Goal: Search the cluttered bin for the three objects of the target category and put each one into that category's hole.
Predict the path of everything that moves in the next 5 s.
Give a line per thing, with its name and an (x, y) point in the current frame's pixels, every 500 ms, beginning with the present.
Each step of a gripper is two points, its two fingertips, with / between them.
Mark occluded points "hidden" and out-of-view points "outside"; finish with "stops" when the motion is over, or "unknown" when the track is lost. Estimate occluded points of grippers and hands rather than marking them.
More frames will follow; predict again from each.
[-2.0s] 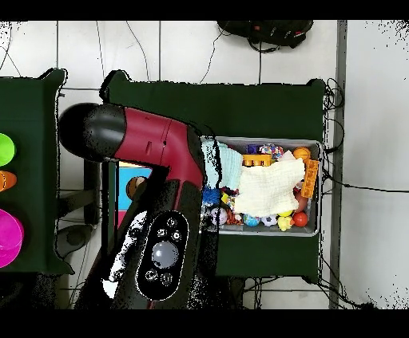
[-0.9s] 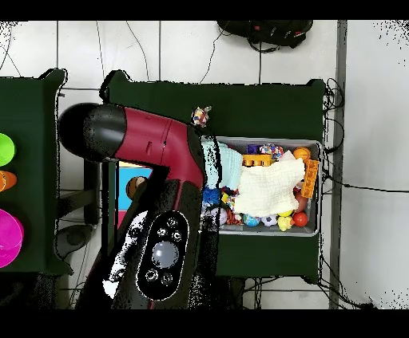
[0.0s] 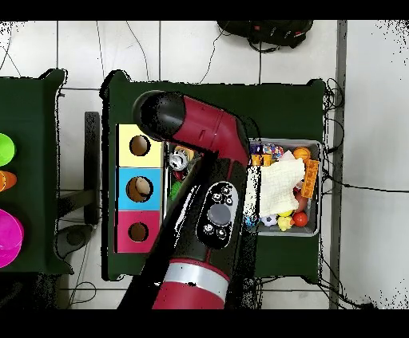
gripper: (177, 110)/(188, 119) (185, 115)/(196, 124) (183, 110)/(193, 119) (188, 95)/(198, 104) (194, 85)/(205, 94) (196, 83)/(206, 93) (201, 84)/(210, 94) (201, 87)/(211, 97) (204, 91)/(215, 100) (214, 92)/(224, 100) (221, 89)/(231, 97)

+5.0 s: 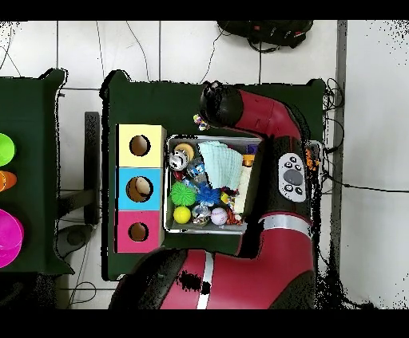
gripper: (221, 90)/(231, 97) (218, 94)/(229, 101) (217, 97)/(227, 104) (208, 100)/(219, 107) (196, 103)/(207, 109) (207, 110)/(207, 110) (213, 112)/(214, 113) (208, 108)/(218, 115) (208, 109)/(218, 116) (205, 115)/(215, 122) (194, 115)/(205, 122)

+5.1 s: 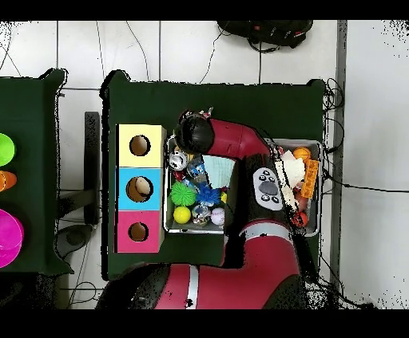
gripper: (194, 118)/(205, 125) (204, 118)/(215, 125) (204, 120)/(214, 127) (194, 122)/(204, 128) (193, 122)/(203, 128) (195, 122)/(205, 128) (201, 119)/(211, 126) (202, 118)/(208, 122) (202, 121)/(202, 121) (201, 120)/(201, 120) (192, 121)/(192, 121)

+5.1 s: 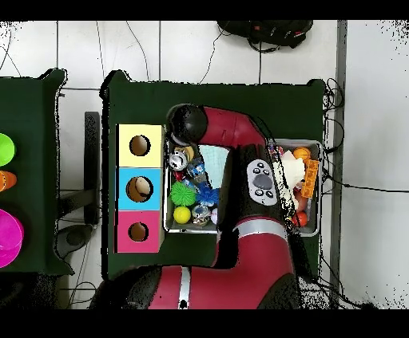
gripper: (184, 126)/(184, 126) (177, 115)/(177, 115) (175, 108)/(175, 108) (167, 116)/(167, 116) (141, 132)/(141, 132) (140, 138)/(140, 138) (148, 143)/(148, 143) (146, 143)/(146, 143) (145, 143)/(145, 143) (148, 138)/(148, 138) (149, 143)/(149, 143)

